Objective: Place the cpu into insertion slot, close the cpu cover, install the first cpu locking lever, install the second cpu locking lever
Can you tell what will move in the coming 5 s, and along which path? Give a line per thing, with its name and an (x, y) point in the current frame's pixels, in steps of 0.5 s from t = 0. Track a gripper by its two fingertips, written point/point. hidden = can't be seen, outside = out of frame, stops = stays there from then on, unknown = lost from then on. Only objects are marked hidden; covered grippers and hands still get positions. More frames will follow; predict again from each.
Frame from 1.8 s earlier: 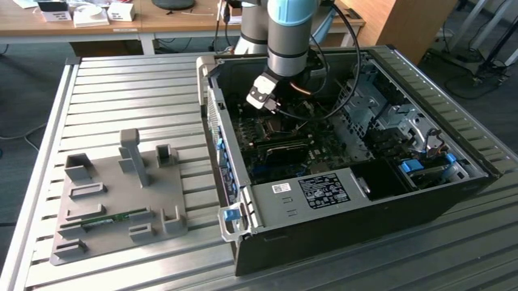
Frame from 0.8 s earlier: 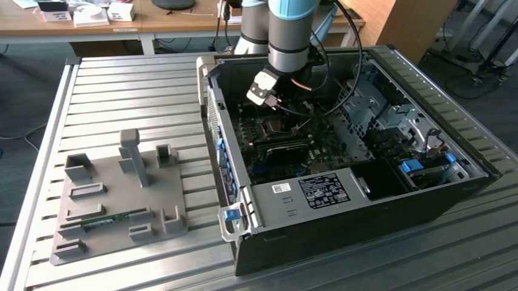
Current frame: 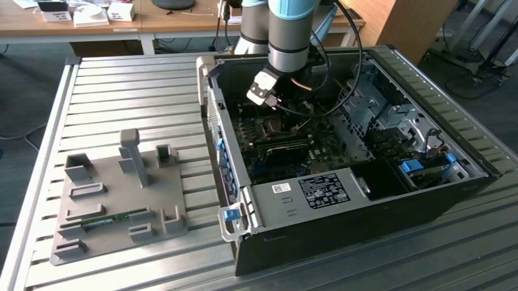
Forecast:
gripper: (287, 130)/(280, 113) (287, 129)/(280, 113) (286, 128)/(281, 116) (285, 125)/(282, 119) (283, 123)/(283, 122) (283, 122)/(283, 122) (281, 123)/(281, 123) stops

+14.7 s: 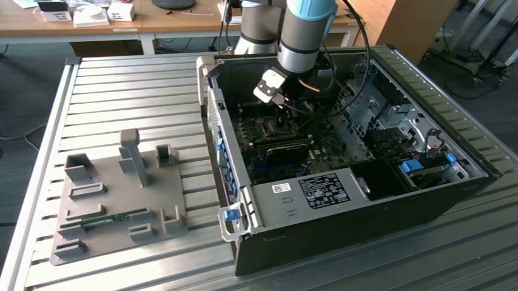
gripper: (282, 124)/(282, 124) (282, 123)/(282, 123) (282, 122)/(282, 121) (283, 119)/(283, 119) (283, 119)/(283, 119) (283, 118)/(283, 118) (283, 117)/(283, 117) (283, 117)/(283, 116) (284, 115)/(284, 115) stops

